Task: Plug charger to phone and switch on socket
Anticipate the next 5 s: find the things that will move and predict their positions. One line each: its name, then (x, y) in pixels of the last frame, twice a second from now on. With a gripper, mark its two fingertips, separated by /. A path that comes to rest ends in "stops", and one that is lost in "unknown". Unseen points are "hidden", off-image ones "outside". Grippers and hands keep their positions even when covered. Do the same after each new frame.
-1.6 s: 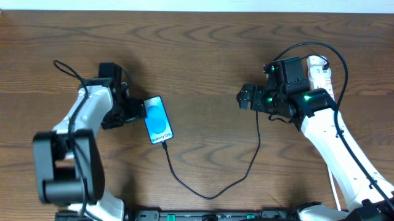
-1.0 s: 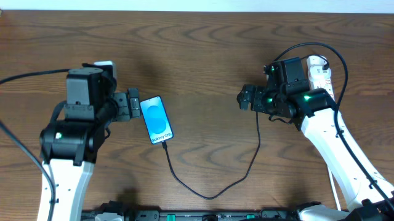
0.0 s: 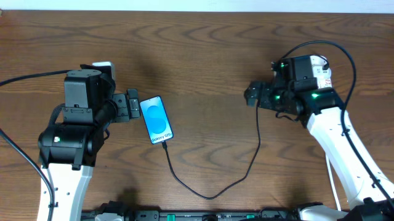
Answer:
robot's right gripper: (247, 93)/(275, 99) (276, 79)/(305, 87) (311, 56)/(342, 66) (326, 48)/(353, 58) (331, 54)/(356, 63) (320, 68)/(342, 77) (316, 68)/(337, 77) (312, 73)/(333, 81) (309, 70)/(331, 77) (307, 73)/(328, 79) (306, 73)/(327, 80)

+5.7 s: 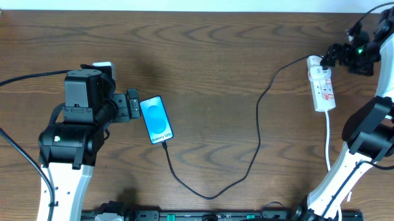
robot's left gripper: (100, 96)/(136, 95) (100, 96)/(136, 95) (100, 96)/(136, 95) (100, 96)/(136, 95) (100, 96)/(136, 95) (100, 96)/(136, 95) (100, 96)/(136, 95) (100, 96)/(136, 95) (99, 97)/(135, 95) (106, 110)/(139, 109) (98, 97)/(134, 97)
robot's right gripper: (322, 65)/(347, 72) (339, 49)/(368, 56) stops

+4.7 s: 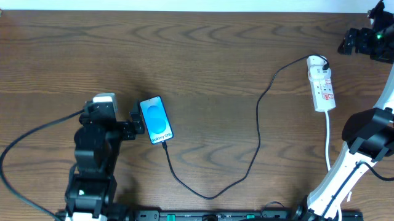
robot's left gripper: (104, 103)/(138, 102) (98, 105)/(133, 105) (95, 113)/(130, 113) (98, 119)/(131, 117) (97, 127)/(130, 124) stops

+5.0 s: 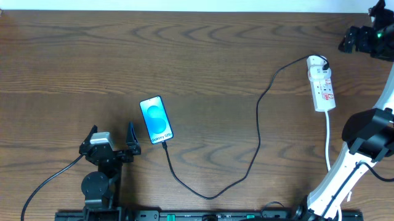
robot's right gripper: (342, 48)/(372, 54) (362, 21)/outside (324, 34)/(359, 32) (291, 58)/(326, 49) (283, 78)/(319, 68) (285, 96)/(323, 89) (281, 117)/(317, 111) (279, 127)/(313, 121) (279, 129)/(313, 123) (279, 128)/(314, 123) (283, 127)/(317, 124)

